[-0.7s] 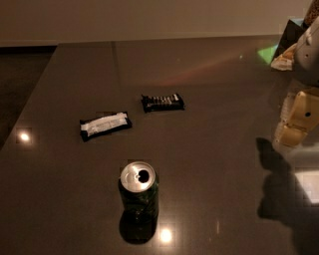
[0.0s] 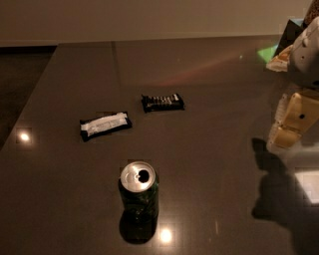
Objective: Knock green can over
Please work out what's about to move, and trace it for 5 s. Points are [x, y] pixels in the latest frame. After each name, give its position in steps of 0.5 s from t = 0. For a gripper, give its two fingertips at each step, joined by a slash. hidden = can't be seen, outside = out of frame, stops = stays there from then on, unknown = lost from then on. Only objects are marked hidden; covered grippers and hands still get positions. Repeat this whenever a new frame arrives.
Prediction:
green can: [140, 192] [140, 192] [140, 192] [140, 192] [140, 192] [140, 192] [140, 192] [139, 191] [139, 188] [155, 170] [174, 153]
robot gripper: [267, 67]/[274, 150] [242, 79]/[253, 167] [218, 91]/[232, 184] [193, 103]/[210, 202] [168, 117]/[184, 223] [146, 128]/[159, 240] [136, 135]/[144, 240] [130, 145]/[134, 231] [127, 157]/[130, 209] [143, 141]/[146, 189] [161, 126]/[166, 170]

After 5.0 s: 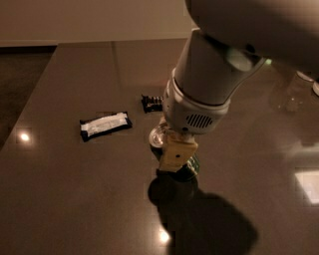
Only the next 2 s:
green can: [174, 153] [179, 155] [184, 156] [183, 162] [185, 165]
robot gripper: [161, 126]/[166, 170] [168, 128]/[171, 171] [174, 131]/[176, 172] [173, 138]/[174, 178] [170, 144]/[171, 185]

